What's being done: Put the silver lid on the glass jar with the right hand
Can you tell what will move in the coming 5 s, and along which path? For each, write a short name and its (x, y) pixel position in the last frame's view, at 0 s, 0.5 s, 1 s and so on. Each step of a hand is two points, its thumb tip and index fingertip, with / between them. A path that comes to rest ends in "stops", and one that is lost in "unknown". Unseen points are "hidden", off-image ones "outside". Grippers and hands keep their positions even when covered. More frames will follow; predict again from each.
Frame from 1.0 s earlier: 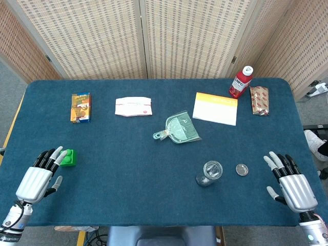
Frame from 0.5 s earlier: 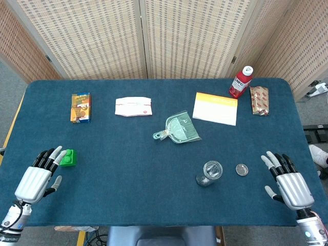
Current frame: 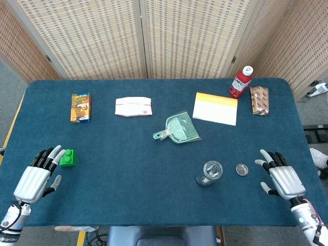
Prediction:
silver lid: (242, 170) (242, 170) (242, 170) (242, 170) (242, 170) (242, 171) (240, 171) (236, 167) (226, 163) (219, 163) (218, 166)
left robot hand: (59, 176)/(65, 151) (58, 176)/(62, 150) (56, 175)/(60, 149) (54, 175)/(58, 149) (53, 175)/(56, 148) (51, 174)/(54, 147) stops
right robot hand: (262, 183)/(256, 161) (260, 180)/(254, 164) (256, 177)/(252, 165) (252, 175)/(248, 165) (247, 175)/(244, 166) (245, 174)/(242, 169) (242, 172)/(240, 168) (238, 169)/(235, 165) (228, 164)/(226, 159) (221, 165)/(217, 159) (220, 167)/(216, 162)

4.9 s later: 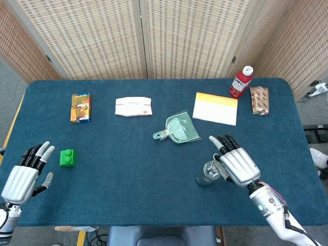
silver lid: (218, 166) (216, 167) (216, 168) (217, 168) (215, 168) (212, 170) stops
right robot hand: (220, 167)/(216, 162) (219, 169)/(214, 163) (221, 171)/(216, 164) (224, 173)/(219, 164) (223, 172)/(218, 162) (222, 172)/(215, 160) (222, 176)/(214, 162) (229, 182)/(221, 167) (228, 182)/(220, 167) stops

